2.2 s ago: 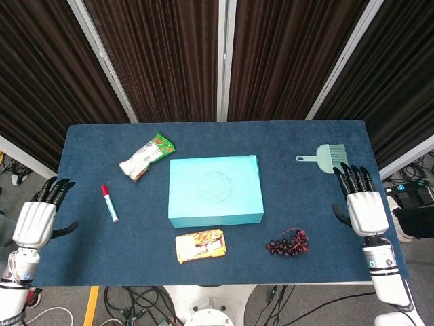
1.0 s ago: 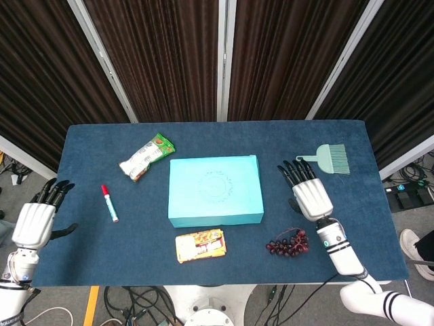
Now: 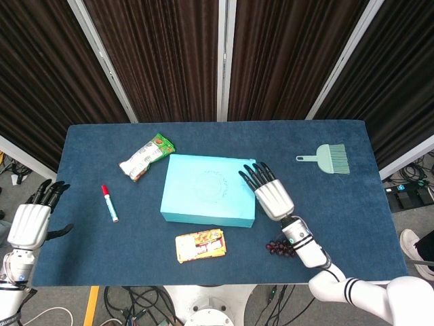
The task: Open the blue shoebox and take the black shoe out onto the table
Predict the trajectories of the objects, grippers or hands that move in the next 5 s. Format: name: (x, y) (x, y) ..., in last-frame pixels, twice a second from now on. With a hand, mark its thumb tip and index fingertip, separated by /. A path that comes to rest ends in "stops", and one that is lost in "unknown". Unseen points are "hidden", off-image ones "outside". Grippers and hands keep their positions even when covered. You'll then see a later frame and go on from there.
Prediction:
blue shoebox: (209, 191) (208, 190) (208, 190) (207, 190) (204, 190) (202, 190) (203, 187) (201, 186) (208, 175) (213, 164) (217, 166)
left robot hand: (73, 225)/(69, 185) (74, 226)/(71, 185) (76, 226)/(74, 186) (77, 226)/(76, 186) (76, 226)/(74, 185) (78, 226)/(76, 186) (80, 226)/(78, 186) stops
right robot hand: (258, 203)/(239, 172) (259, 208)/(240, 175) (262, 200)/(246, 168) (256, 193)/(240, 164) (250, 193)/(231, 165) (252, 192)/(233, 164) (255, 190)/(245, 160) (255, 185)/(249, 160) (259, 182)/(261, 162) (261, 174)/(262, 165) (272, 167)/(283, 146)

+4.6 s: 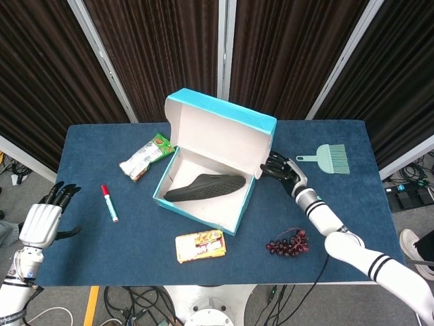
black shoe: (205, 188) (207, 188) (207, 189) (207, 189) (207, 189) (205, 190) (205, 189) (204, 184) (202, 174) (236, 166) (283, 168)
left robot hand: (81, 228)/(81, 188) (82, 228)/(81, 188) (82, 228)/(81, 188) (79, 227)/(77, 187) (76, 227)/(74, 186) (75, 227)/(73, 186) (74, 227)/(72, 186) (73, 228)/(71, 187) (75, 227)/(73, 187) (78, 226)/(76, 186) (82, 226)/(81, 186)
right robot hand: (261, 173)/(261, 166) (275, 166)/(289, 141) (276, 173)/(291, 130) (240, 191)/(235, 146) (216, 201)/(200, 160) (210, 202)/(194, 168) (210, 199)/(197, 172) (210, 194)/(199, 170) (214, 188)/(202, 161) (249, 183)/(240, 153) (295, 186)/(290, 155)

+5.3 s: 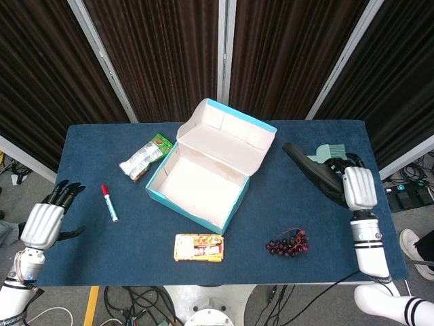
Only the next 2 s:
black shoe: (319, 176) (307, 182) (291, 190) stops
right robot hand: (330, 195)/(325, 163) (316, 196)/(312, 170) (311, 193)/(306, 150) (318, 192)/(320, 153) (345, 229)/(338, 196)

